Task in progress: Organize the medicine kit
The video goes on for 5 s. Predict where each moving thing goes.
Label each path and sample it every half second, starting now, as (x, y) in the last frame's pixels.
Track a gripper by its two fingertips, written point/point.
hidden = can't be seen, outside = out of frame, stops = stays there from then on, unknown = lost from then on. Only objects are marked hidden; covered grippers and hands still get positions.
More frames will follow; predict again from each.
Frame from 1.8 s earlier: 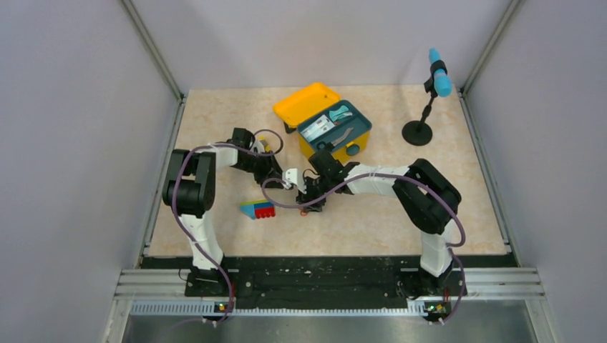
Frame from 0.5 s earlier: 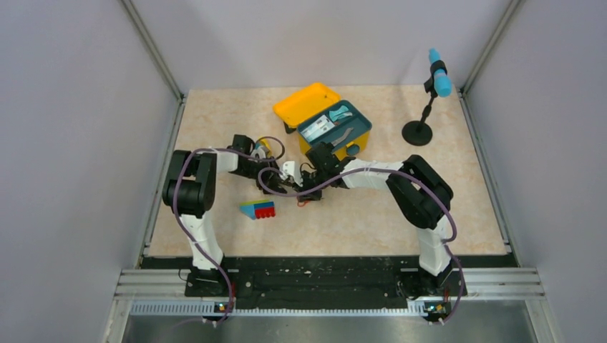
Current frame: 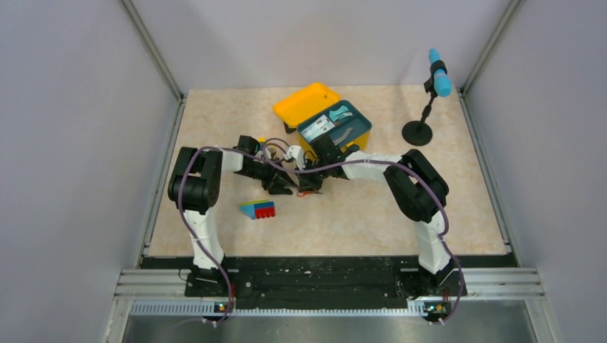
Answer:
orange-handled scissors: (307, 194) (307, 193) (305, 190) (309, 186) (304, 189) (308, 154) (328, 120) (339, 119) (341, 127) (340, 130) (340, 132)
robot's left gripper: (293, 193)/(297, 187) (294, 192)/(299, 185) (294, 192)/(301, 184) (300, 187)/(301, 185) (297, 188)/(297, 188) (293, 156)/(293, 156) (323, 119)/(323, 119) (333, 123)/(333, 123) (331, 130)/(335, 129) (289, 109)/(299, 104) (289, 124)/(300, 111)
robot's right gripper: (300, 190)/(300, 189) (300, 189)/(300, 188) (297, 185)/(297, 185) (300, 182)/(300, 182) (296, 177)/(301, 172) (321, 110)/(334, 102) (358, 106)/(376, 102) (366, 106)/(384, 103) (366, 106)/(385, 103) (362, 113)/(385, 109) (359, 128)/(382, 121)

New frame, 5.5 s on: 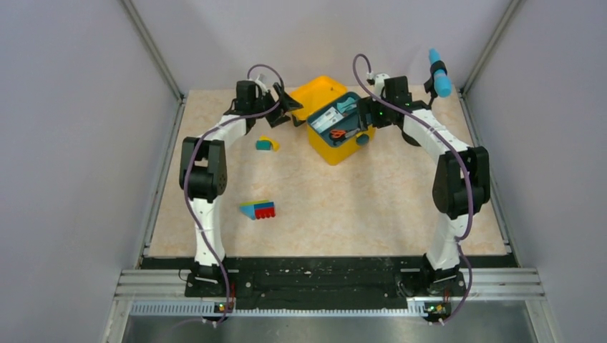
yellow medicine box with hinged lid: (333, 119) (340, 114) (341, 112) (343, 115) (344, 120) (345, 125) stops
robot's left gripper: (290, 117)/(301, 106) (292, 100)/(303, 90) (311, 98)/(319, 89) (304, 77)/(312, 82) (324, 120)/(333, 129) (316, 91)/(331, 97) (324, 105)/(340, 110) (321, 107)/(336, 113) stops
robot's right gripper: (359, 125)/(381, 119) (364, 116)/(386, 109) (363, 113)/(384, 105) (358, 118)/(377, 111) (375, 154)/(392, 143) (358, 152)/(371, 150) (355, 145)/(364, 147) (354, 137)/(360, 139) stops

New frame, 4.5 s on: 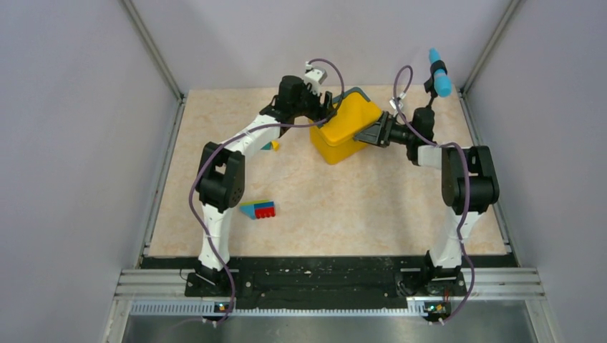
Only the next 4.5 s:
robot's left gripper: (321, 106)/(336, 114) (321, 106)/(336, 114) (321, 107)/(336, 114) (321, 107)/(336, 114) (321, 107)/(336, 114) (321, 108)/(336, 115) (321, 108)/(336, 116) (320, 108)/(336, 116) (295, 84)/(317, 96) (241, 100)/(267, 105)
robot's right gripper: (354, 135)/(359, 138) (357, 137)/(361, 140) (358, 138)/(362, 140) (360, 135)/(364, 139) (358, 133)/(365, 136) (370, 134)/(374, 136) (368, 134)/(368, 134) (362, 138)/(363, 138) (371, 128)/(390, 127) (410, 112)/(441, 115)

